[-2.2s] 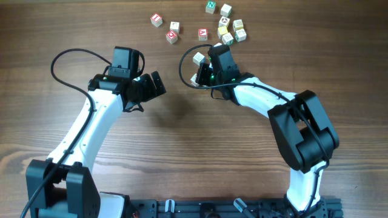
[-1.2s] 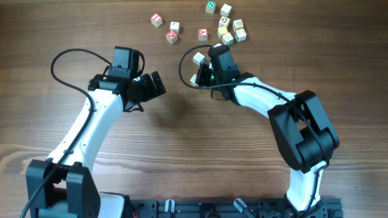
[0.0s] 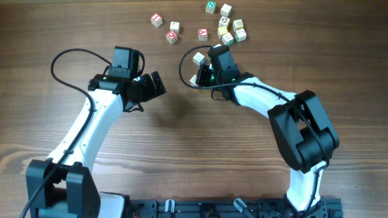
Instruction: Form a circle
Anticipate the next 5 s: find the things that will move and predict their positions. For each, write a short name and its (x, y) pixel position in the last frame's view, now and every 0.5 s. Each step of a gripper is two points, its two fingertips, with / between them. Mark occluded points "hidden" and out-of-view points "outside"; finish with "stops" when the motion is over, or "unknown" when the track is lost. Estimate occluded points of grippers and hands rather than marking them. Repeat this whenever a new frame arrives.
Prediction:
yellow-topped letter block: (222, 32) (222, 32) (222, 32) (222, 32) hidden hidden hidden hidden hidden (245, 87) (233, 113)
robot's right gripper: (198, 74)/(199, 74) (198, 74)/(198, 74) (203, 71)/(204, 71) (229, 40)/(254, 44) (208, 30)/(232, 29) (212, 29)/(228, 26) (217, 30)/(223, 29) (221, 15)/(228, 14) (250, 14)/(259, 13) (244, 93)/(251, 93) (225, 103)/(235, 103)

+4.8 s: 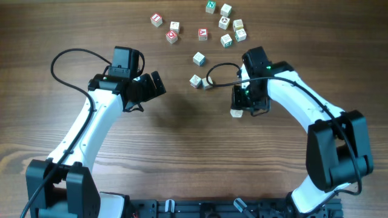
yellow-topped letter block: (236, 112) (229, 113) (229, 113) (229, 113) (229, 113) (229, 113) (228, 114) (228, 114) (226, 116) (224, 117) hidden
robot's right gripper: (233, 107)/(240, 108) (214, 104)/(240, 105) (249, 81)/(278, 93) (254, 80)/(282, 96) (253, 96)/(275, 116) (260, 101)/(264, 106) (253, 104)/(253, 104) (242, 101)/(242, 101) (229, 109)/(229, 109) (241, 117)/(241, 117) (228, 122)/(228, 122)

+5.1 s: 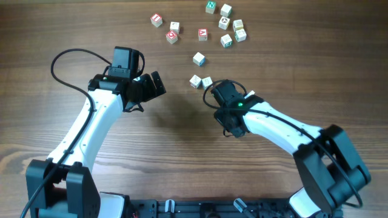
yellow-topped letter block: hidden hidden (214, 107) (212, 105) (210, 104) (206, 102) (206, 102) (202, 101) stops
robot's right gripper: (226, 121)/(226, 121) (220, 112)/(220, 113) (225, 114)/(225, 114) (218, 105)/(218, 105) (217, 107)/(217, 107) (211, 103)/(212, 104) (214, 108)/(215, 108) (208, 103)/(208, 104) (207, 106)/(207, 106) (210, 107)/(210, 107) (205, 101)/(205, 102)

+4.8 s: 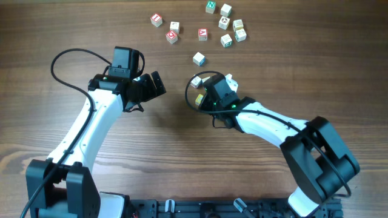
robot's right gripper: (206, 103)/(206, 103) (205, 98)/(205, 98) (206, 107)/(206, 107) (197, 111)/(197, 111) (197, 100)/(197, 100) (194, 94)/(194, 94) (192, 84)/(208, 89) (190, 98)/(204, 102) (193, 96)/(200, 97) (192, 95)/(199, 96) (196, 95)/(202, 96)

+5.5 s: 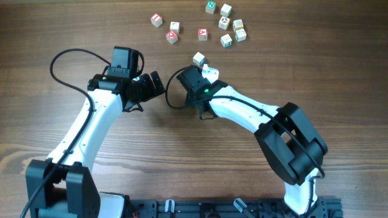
robot's right gripper: (196, 96)/(203, 98) (196, 96)/(202, 98) (193, 94)/(207, 97) (238, 72)/(245, 77) (224, 105)/(224, 106) (209, 102)/(209, 102) (207, 101)/(207, 101) (204, 101)/(204, 101) (207, 97)/(207, 97) stops

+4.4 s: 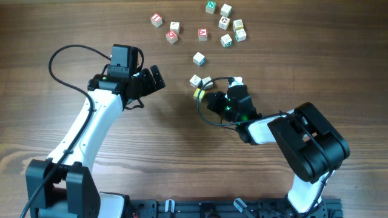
robot's right gripper: (207, 95)/(208, 96) (207, 94)/(207, 94) (210, 100)/(210, 101) (206, 101)/(207, 101) (207, 95)/(207, 96) (207, 94)/(207, 94) (206, 94)/(206, 94) (205, 92)/(206, 92) (207, 95)/(207, 95) (204, 108)/(204, 108) (198, 104)/(199, 104)

